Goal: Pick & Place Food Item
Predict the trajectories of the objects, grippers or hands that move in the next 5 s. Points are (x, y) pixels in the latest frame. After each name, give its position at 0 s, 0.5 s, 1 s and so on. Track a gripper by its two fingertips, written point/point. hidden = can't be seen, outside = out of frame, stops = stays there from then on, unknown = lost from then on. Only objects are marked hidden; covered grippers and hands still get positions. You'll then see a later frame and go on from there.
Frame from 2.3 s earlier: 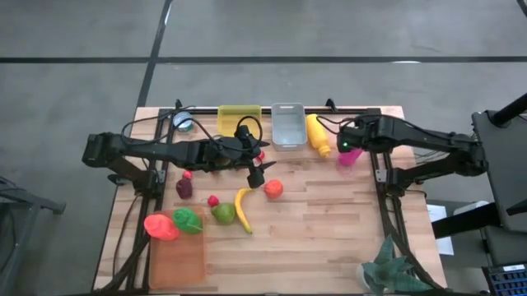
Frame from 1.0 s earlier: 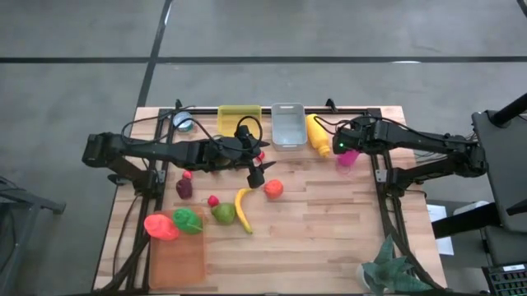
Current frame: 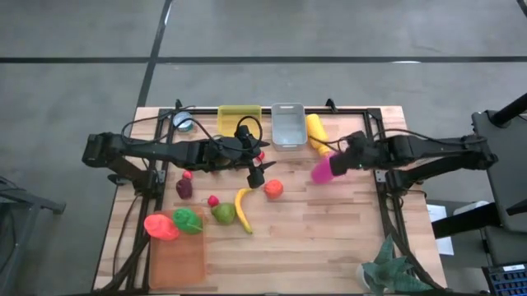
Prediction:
pink squeeze bottle: (327, 169) (300, 193) (280, 212) (266, 228) (254, 242) (249, 251) (251, 253) stops
robot's right gripper: (332, 160)/(343, 156) (307, 188)/(312, 178) (284, 213)/(287, 199) (270, 234)/(274, 219) (253, 249)/(257, 233) (247, 257)/(251, 242) stops

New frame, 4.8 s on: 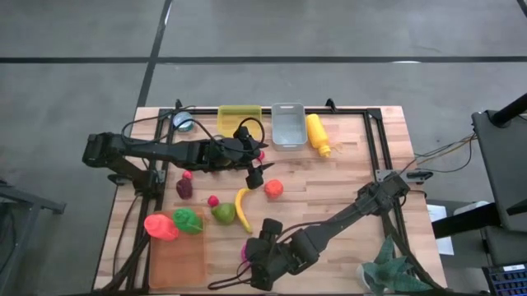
robot's right gripper: (250, 260)/(254, 245) (250, 259)/(253, 242) (247, 263)/(253, 238) (247, 263)/(253, 239) (259, 268)/(264, 242) (270, 264)/(276, 239) (281, 241)/(290, 218) (295, 219)/(309, 196) (312, 184)/(328, 168) (330, 168)/(344, 154) (332, 171)/(343, 161)

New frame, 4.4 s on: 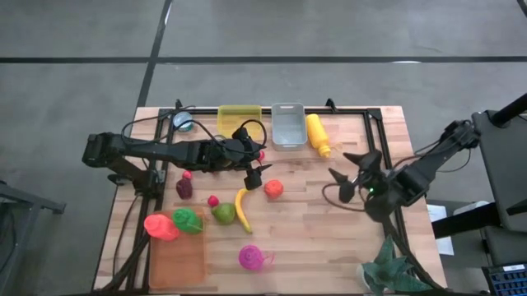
robot's left gripper: (266, 148)/(271, 165) (266, 148)/(271, 165) (266, 148)/(271, 165) (265, 155)/(272, 170) (264, 185)/(262, 206) (259, 194)/(261, 214) (258, 192)/(262, 211) (270, 199)/(272, 219) (265, 209)/(268, 229) (267, 225)/(270, 245) (260, 239)/(260, 260)

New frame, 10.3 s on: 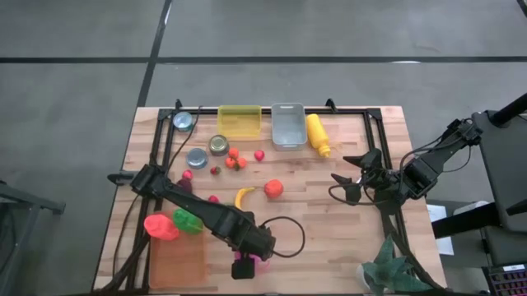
pink squeeze bottle: (248, 257) (246, 258) (245, 259) (239, 262) (220, 271) (202, 275) (187, 274) (176, 266) (172, 261) (168, 265) (166, 266)
robot's left gripper: (249, 242)/(249, 263) (247, 243)/(247, 259) (247, 243)/(247, 257) (242, 248)/(245, 262) (220, 251)/(230, 262) (207, 254)/(217, 264) (178, 260)/(190, 268) (164, 251)/(174, 260) (167, 246)/(177, 255) (161, 258)/(172, 266) (160, 260)/(170, 268)

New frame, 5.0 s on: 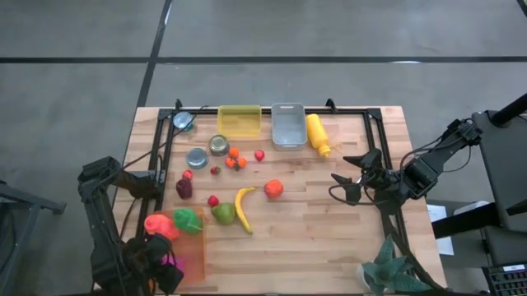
robot's left gripper: (160, 260)/(170, 268) (158, 261)/(169, 269) (156, 261)/(173, 273) (154, 266)/(171, 278) (150, 267)/(169, 278) (156, 262)/(175, 272) (187, 239)/(203, 255) (234, 217)/(244, 238) (258, 218)/(262, 241) (268, 202)/(270, 225) (296, 162)/(300, 187)

